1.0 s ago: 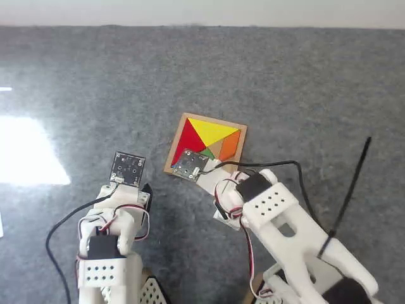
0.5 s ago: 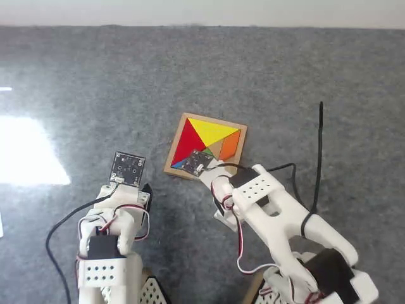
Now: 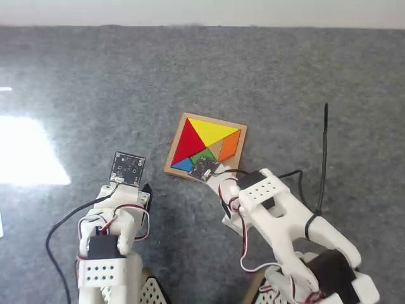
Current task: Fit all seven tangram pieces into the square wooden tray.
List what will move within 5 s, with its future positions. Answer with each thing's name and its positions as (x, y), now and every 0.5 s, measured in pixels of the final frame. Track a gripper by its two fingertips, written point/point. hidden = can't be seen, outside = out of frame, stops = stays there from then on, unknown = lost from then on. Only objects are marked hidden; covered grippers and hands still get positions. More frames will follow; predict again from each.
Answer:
purple triangle tangram piece: hidden hidden hidden hidden (221, 175) (207, 174) (201, 184) hidden hidden (197, 188) (219, 169)
right gripper: (234, 209)/(244, 198) (234, 198)/(241, 186) (233, 187)/(239, 174) (233, 176)/(236, 162) (225, 182)/(221, 168) (213, 178)/(208, 166) (217, 170)/(210, 156) (212, 178)/(209, 163) (201, 195)/(203, 179) (197, 194)/(202, 181) (218, 176)/(225, 163)

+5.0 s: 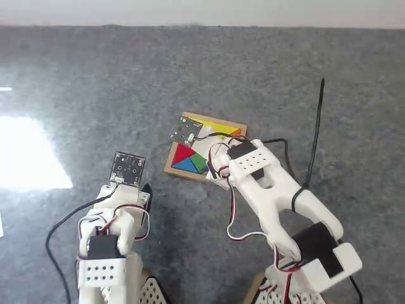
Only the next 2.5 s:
right gripper: (218, 176)/(225, 163) (222, 173)/(230, 159) (256, 171)/(268, 163) (294, 203)/(306, 199) (303, 207)/(315, 205) (309, 209)/(320, 208)

